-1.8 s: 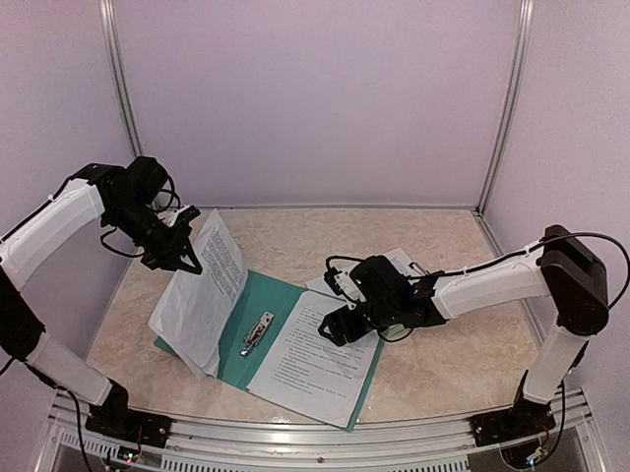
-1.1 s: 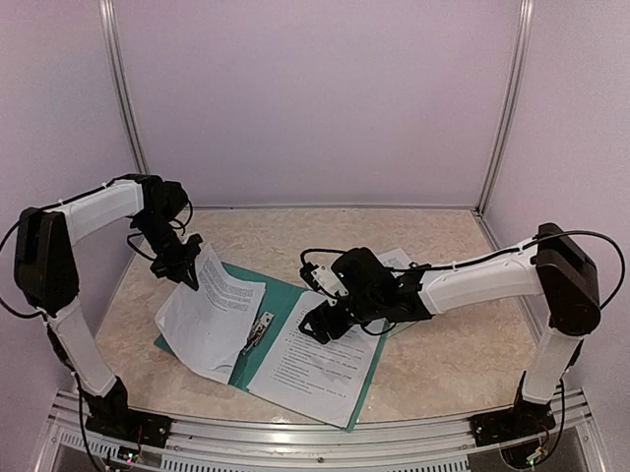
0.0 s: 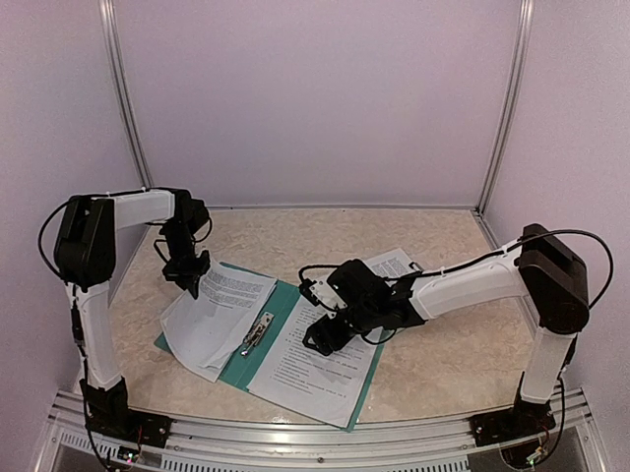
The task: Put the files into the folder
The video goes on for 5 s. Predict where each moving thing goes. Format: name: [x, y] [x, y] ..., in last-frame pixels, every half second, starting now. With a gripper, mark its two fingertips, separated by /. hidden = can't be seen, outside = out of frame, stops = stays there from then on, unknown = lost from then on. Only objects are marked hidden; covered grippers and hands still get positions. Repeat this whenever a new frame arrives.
stack of printed white papers: [215, 318] [223, 322] [223, 317] [228, 315] [239, 320] [258, 325] [269, 328] stops
open green folder: [275, 334] [275, 334] [275, 334] [275, 334] [285, 340] [296, 345] [304, 347] [309, 346] [317, 343] stops
robot's left gripper: [196, 297]/[196, 297] [202, 305]/[202, 305] [197, 297]/[197, 297] [210, 295]/[210, 295] [225, 300]/[225, 300] [238, 309]/[238, 309] [247, 315]/[247, 315] [248, 315]/[248, 315] [251, 316]/[251, 316] [255, 313]/[255, 313] [246, 313]/[246, 312]
robot's right gripper: [304, 344]/[324, 327] [305, 346]/[325, 329] [305, 346]/[325, 329] [307, 346]/[327, 329] [309, 345]/[330, 327] [328, 341]/[350, 324] [366, 350]/[390, 337] [374, 346]/[398, 333] [389, 330]/[411, 316] [373, 321]/[395, 308] [366, 318]/[388, 305]

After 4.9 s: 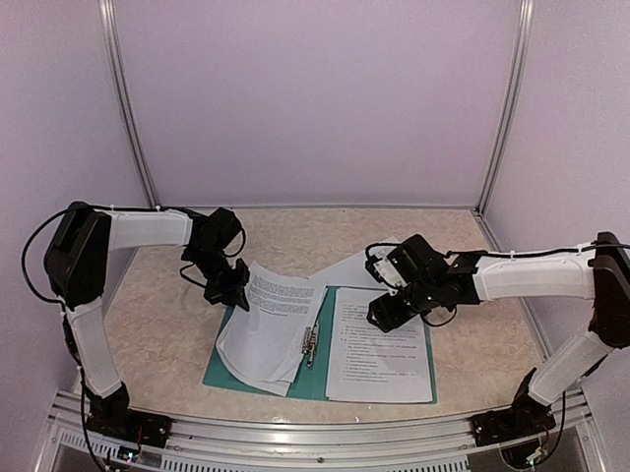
robot's left gripper: [248, 309]/[248, 309] [241, 316]/[252, 312] [236, 322]/[244, 319] [238, 320]/[244, 317] [230, 322]/[239, 319] [217, 313]/[237, 310] [255, 321]/[272, 315] [257, 330]/[273, 324] stops
robot's right gripper: [368, 319]/[390, 306] [359, 321]/[381, 308] [351, 325]/[372, 311] [347, 326]/[369, 311] [323, 342]/[341, 322] [318, 349]/[335, 328] [316, 357]/[330, 337] [311, 364]/[322, 344] [309, 366]/[317, 346] [312, 375]/[314, 360] [314, 367]/[314, 359]

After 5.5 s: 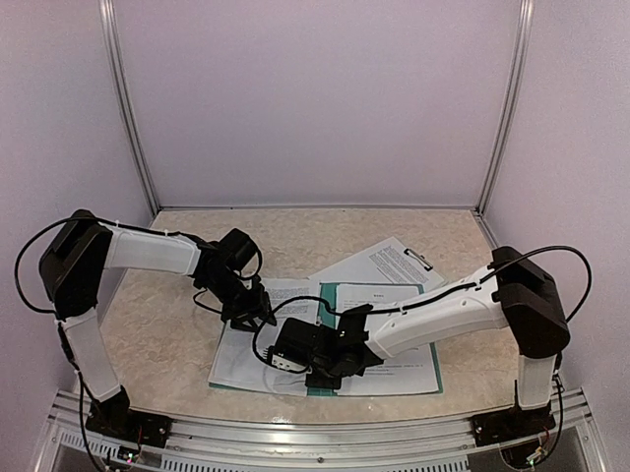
robot's right gripper: [316, 363]/[316, 361] [313, 354]/[313, 354] [312, 354]/[313, 346] [314, 367]/[316, 353] [317, 369]/[319, 357] [319, 360]/[321, 352] [321, 350]/[322, 348] [324, 347]/[324, 347] [323, 336]/[323, 336] [324, 321]/[324, 321] [320, 295]/[320, 295]

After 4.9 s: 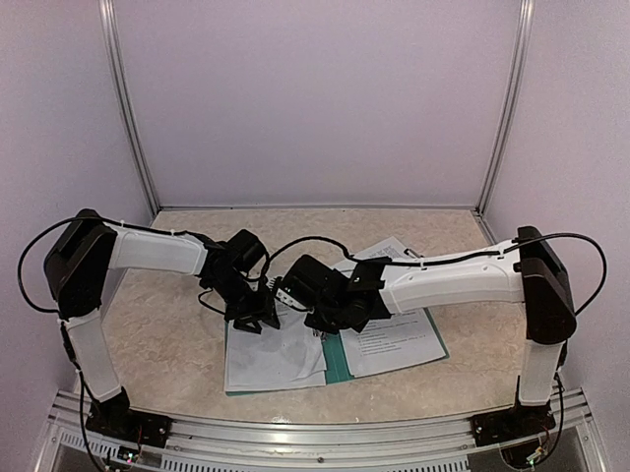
robot's left gripper: [262, 332]/[279, 327] [262, 332]/[279, 328] [259, 331]/[278, 327] [259, 311]/[282, 305] [247, 305]/[274, 297] [247, 305]/[274, 297] [248, 306]/[274, 298] [248, 306]/[275, 298] [250, 306]/[276, 298] [273, 322]/[297, 319] [295, 330]/[315, 332]
robot's right gripper: [321, 299]/[321, 299] [317, 292]/[321, 285] [328, 300]/[343, 280] [334, 306]/[350, 289] [323, 305]/[337, 290] [319, 305]/[327, 297] [317, 306]/[321, 302] [318, 303]/[319, 303] stops

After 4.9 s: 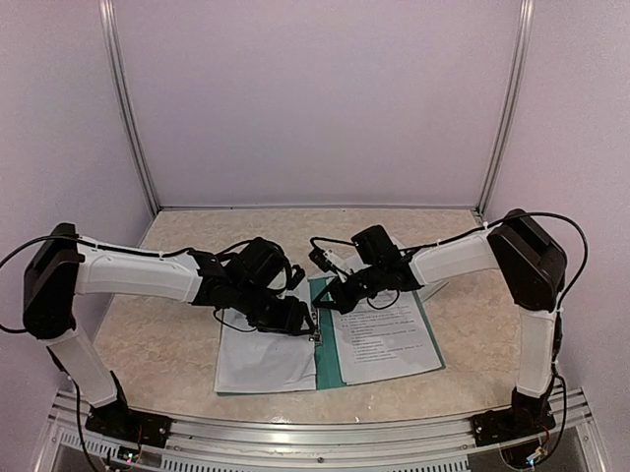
stack of printed white papers: [267, 334] [267, 334] [267, 334] [267, 334] [267, 334] [262, 330] [259, 326] [258, 324] [257, 323] [257, 320] [258, 316]
open green folder: [324, 331] [324, 331] [324, 331] [324, 331] [324, 331] [320, 331] [316, 330] [313, 329] stops
robot's left gripper: [293, 328]/[313, 330] [305, 331]/[324, 335] [304, 332]/[321, 336] [302, 332]/[322, 337] [304, 334]/[324, 341] [282, 343]/[303, 350] [280, 330]/[304, 338] [286, 330]/[312, 339] [294, 328]/[311, 334] [297, 331]/[310, 335] [296, 331]/[304, 334]

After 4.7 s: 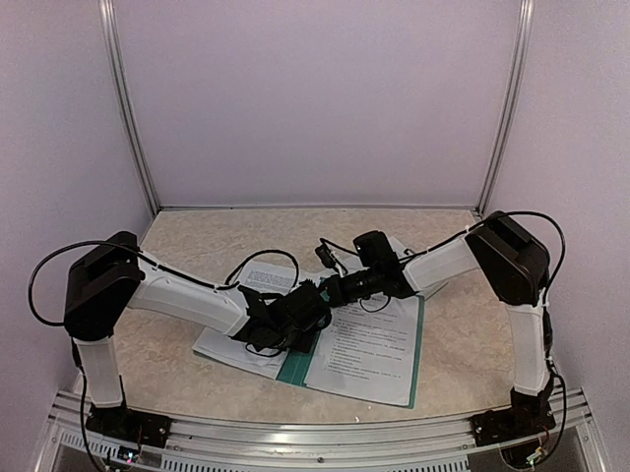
stack of printed white papers: [258, 318] [258, 314] [258, 314] [258, 314] [258, 314] [258, 314] [258, 314] [261, 311] [268, 309] stops
robot's right gripper: [310, 300]/[310, 300] [312, 304]/[312, 304] [312, 304]/[312, 304] [311, 305]/[311, 305] [312, 307]/[312, 307] [313, 308]/[313, 307] [315, 309]/[315, 309] [317, 310]/[317, 310] [321, 311]/[321, 311] [321, 311]/[322, 311] [323, 313]/[333, 308]

